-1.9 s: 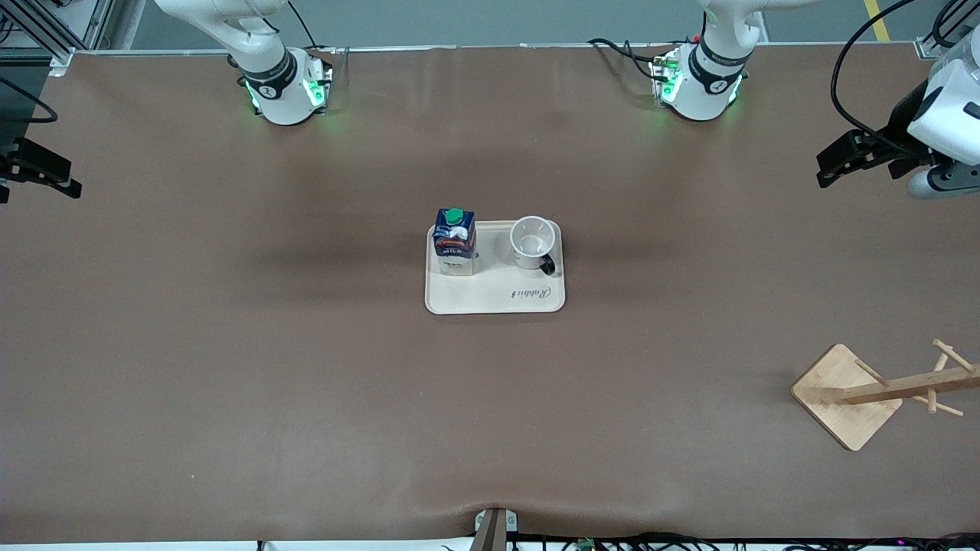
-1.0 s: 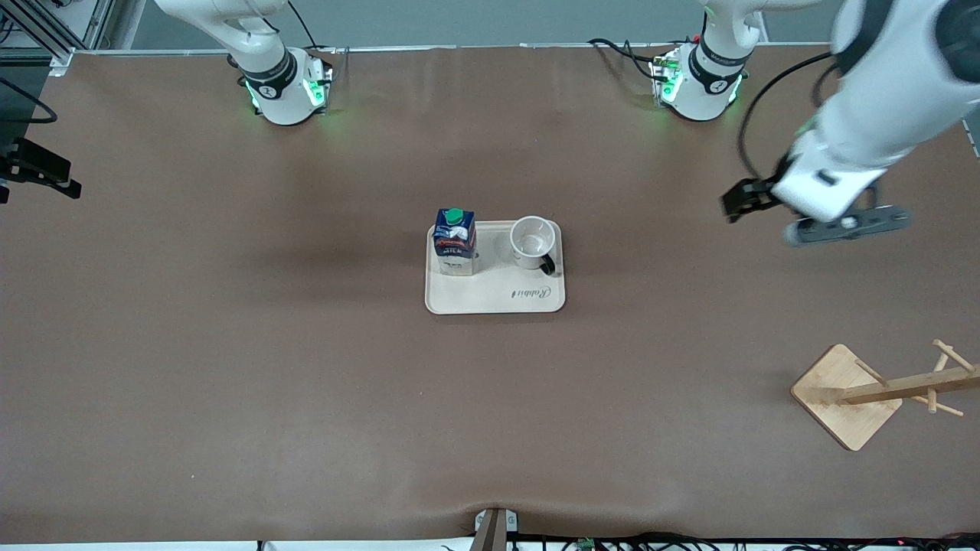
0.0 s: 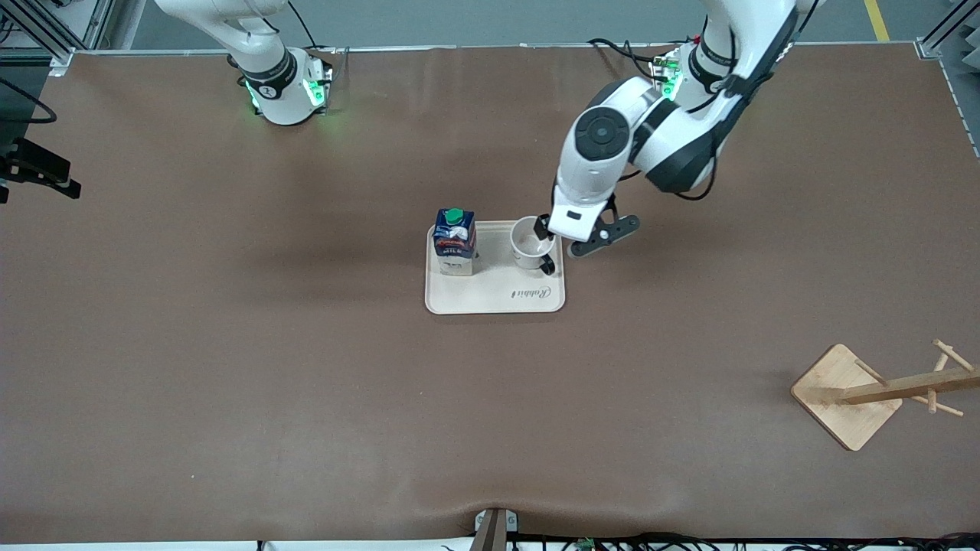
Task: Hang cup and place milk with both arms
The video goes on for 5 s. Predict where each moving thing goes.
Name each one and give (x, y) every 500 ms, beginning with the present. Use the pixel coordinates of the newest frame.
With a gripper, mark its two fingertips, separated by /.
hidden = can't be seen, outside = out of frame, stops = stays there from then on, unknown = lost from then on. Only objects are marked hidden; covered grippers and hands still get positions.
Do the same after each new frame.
white smiley mug: (533, 242) (533, 242) (532, 243) (538, 253) (589, 268) (663, 275) (754, 278) (838, 279) (886, 287) (909, 297) (919, 310)
blue milk carton: (455, 242) (455, 242) (455, 242) (455, 242) (455, 242) (455, 242) (455, 242) (455, 242) (455, 242) (450, 244) (396, 246)
robot's left gripper: (551, 234)/(590, 216) (535, 241)/(565, 223) (534, 237)/(553, 226) (547, 245)/(549, 244) (597, 263)/(600, 261) (697, 276)/(700, 276) (789, 275)/(792, 275) (875, 279)/(879, 279) (915, 292)/(919, 293) (944, 304)/(948, 305) (956, 310)/(960, 311)
robot's right gripper: (8, 197)/(76, 192) (11, 199)/(78, 195) (30, 226)/(94, 222) (38, 234)/(101, 230) (110, 238)/(161, 235) (263, 214)/(314, 223) (409, 214)/(453, 227) (422, 219)/(465, 231) (433, 220)/(475, 233) (442, 226)/(466, 234) (354, 225)/(375, 236)

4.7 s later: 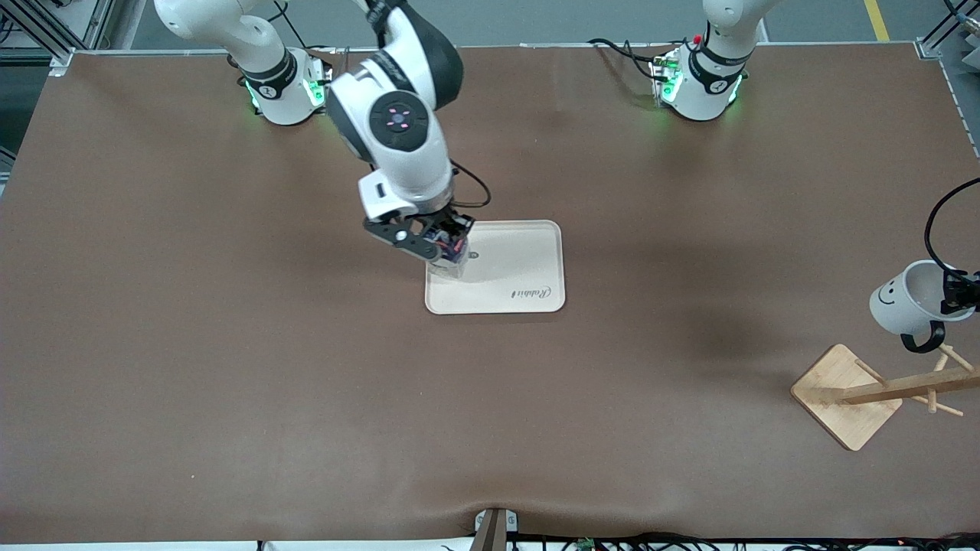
white smiley mug: (917, 302) (920, 315) (922, 328) (925, 341) (924, 344) stops
blue milk carton: (447, 245) (364, 246) (281, 248) (199, 249) (204, 241) (210, 233) stops
robot's left gripper: (947, 308)/(951, 309) (961, 312)/(965, 313) (971, 322)/(975, 323) (964, 335)/outside (948, 330)/outside (938, 299)/outside (908, 261)/(974, 256) (877, 228)/(943, 224) (852, 194)/(919, 189) stops
robot's right gripper: (428, 225)/(452, 236) (278, 230)/(301, 242) (121, 246)/(142, 254) (158, 242)/(177, 247) (162, 237)/(181, 241) (149, 232)/(188, 241) (147, 232)/(187, 242) (116, 220)/(159, 230) (45, 255)/(100, 265) (33, 223)/(95, 231) outside/(53, 202)

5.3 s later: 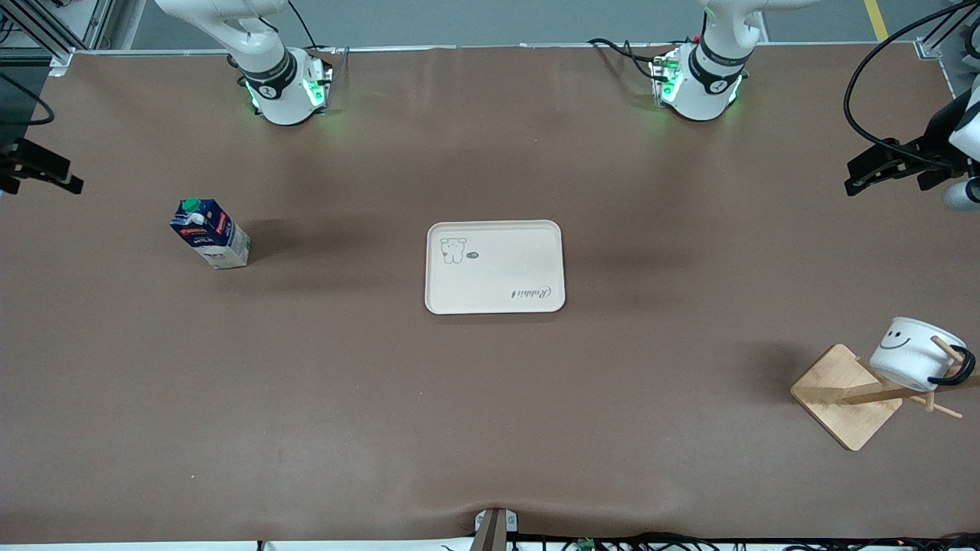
robot's left gripper: (851, 190)/(917, 184) (849, 191)/(916, 186) (850, 191)/(917, 186) (847, 191)/(914, 186) (846, 191)/(913, 186) (846, 185)/(913, 181) (827, 183)/(893, 176) (838, 182)/(905, 177) (847, 178)/(915, 173) stops

